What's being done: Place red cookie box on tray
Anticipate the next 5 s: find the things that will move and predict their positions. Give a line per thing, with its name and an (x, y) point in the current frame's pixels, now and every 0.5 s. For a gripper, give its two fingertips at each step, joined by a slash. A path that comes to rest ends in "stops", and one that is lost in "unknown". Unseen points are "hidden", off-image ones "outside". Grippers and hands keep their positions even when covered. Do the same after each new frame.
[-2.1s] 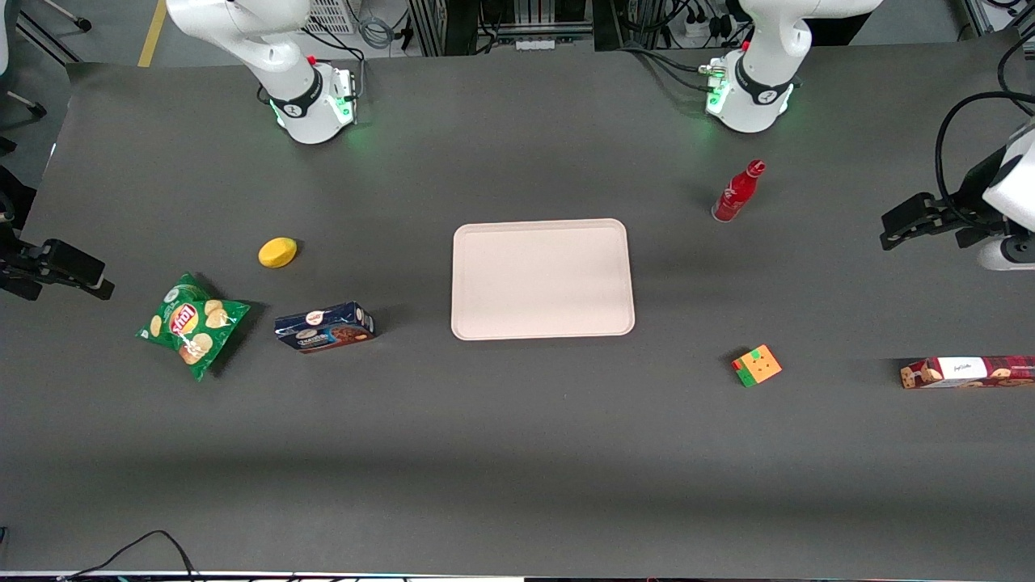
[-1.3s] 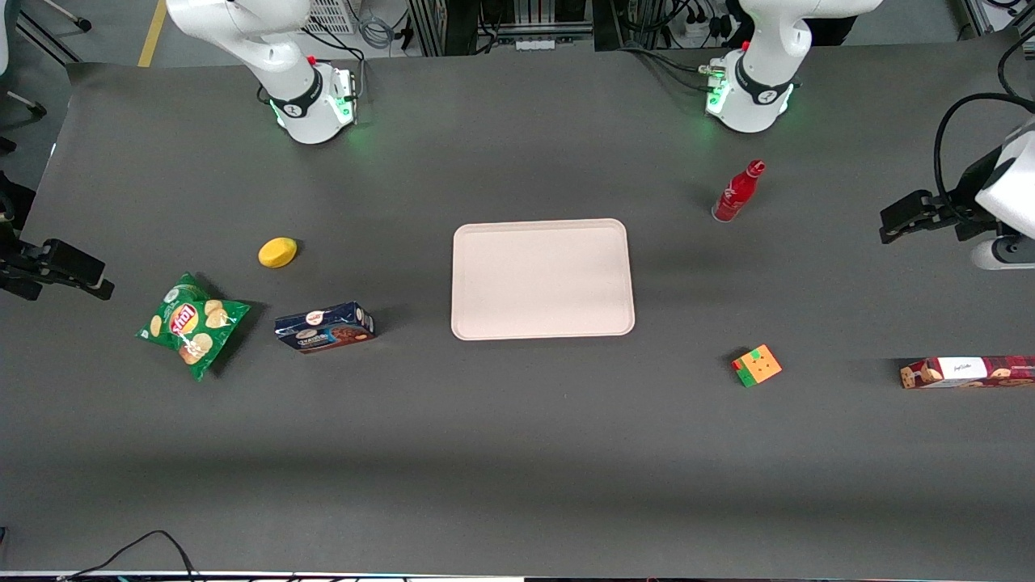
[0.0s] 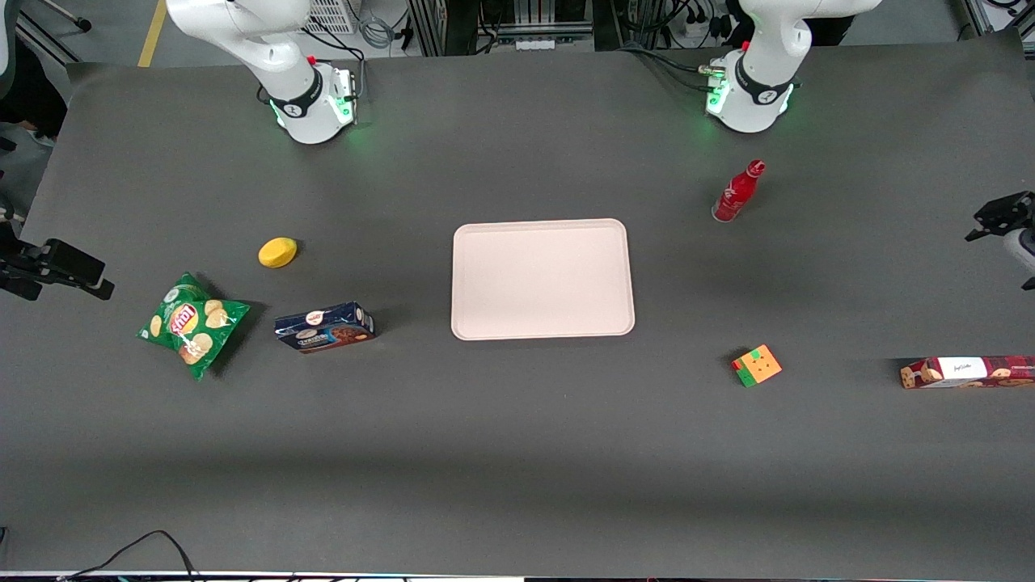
gripper: (973, 238)/(1026, 283) (1018, 252)/outside (997, 278)/(1029, 328) (998, 286)/(1020, 335) (997, 306)/(1016, 352) (997, 317)/(1019, 362) (998, 323)/(1022, 367) (989, 329)/(1014, 372) (982, 340)/(1005, 384) (970, 342)/(992, 385) (970, 362)/(981, 382)

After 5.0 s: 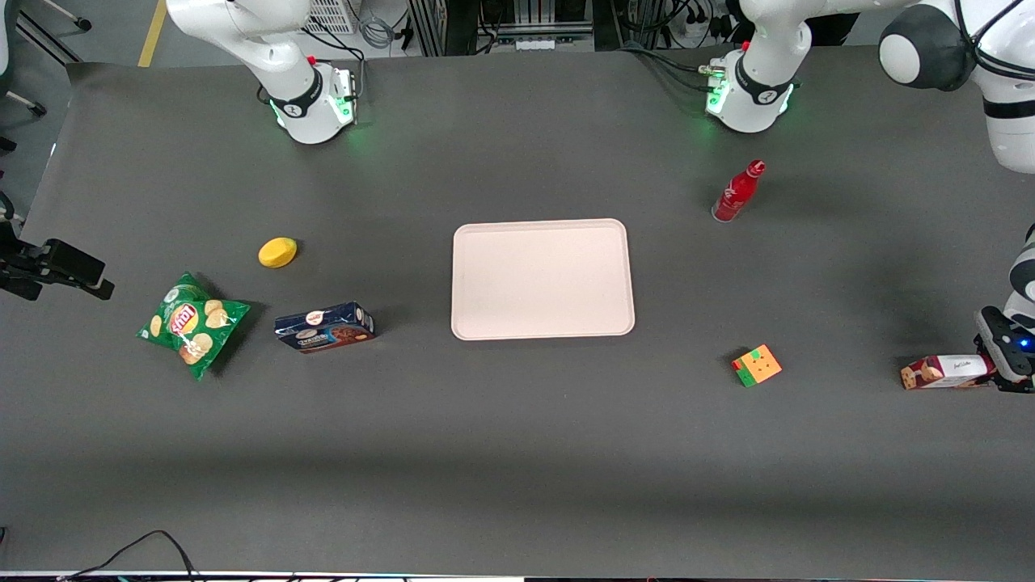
red cookie box: (970, 372) (988, 392) (1019, 391) (1005, 382) (962, 380) (811, 357) (673, 317) (612, 279) (607, 268) (620, 268) (615, 263)
gripper: (971, 363)/(980, 382) (982, 386)/(988, 398) outside outside (963, 382)/(979, 396) (787, 355)/(803, 363) (648, 304)/(665, 307) (596, 272)/(610, 272) (600, 266)/(613, 266) (614, 270)/(626, 269) (605, 263)/(617, 262)

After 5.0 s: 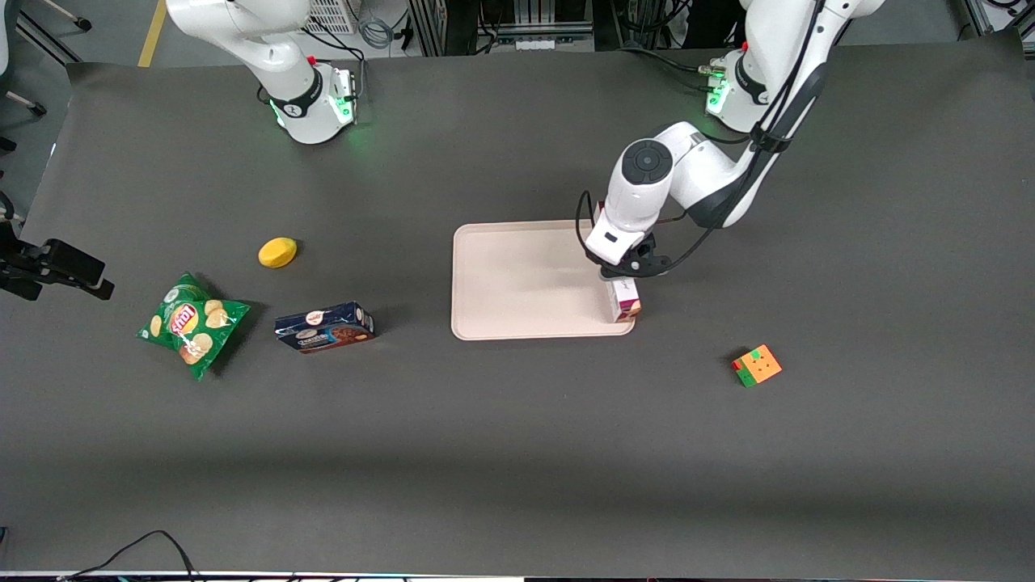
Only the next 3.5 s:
gripper: (607, 264)/(619, 263) (593, 261)/(609, 260) (581, 261)/(622, 259) (588, 264)/(633, 261) (647, 241)/(705, 242) (801, 243)/(870, 247) (823, 228)/(888, 232) (847, 218)/(917, 219)

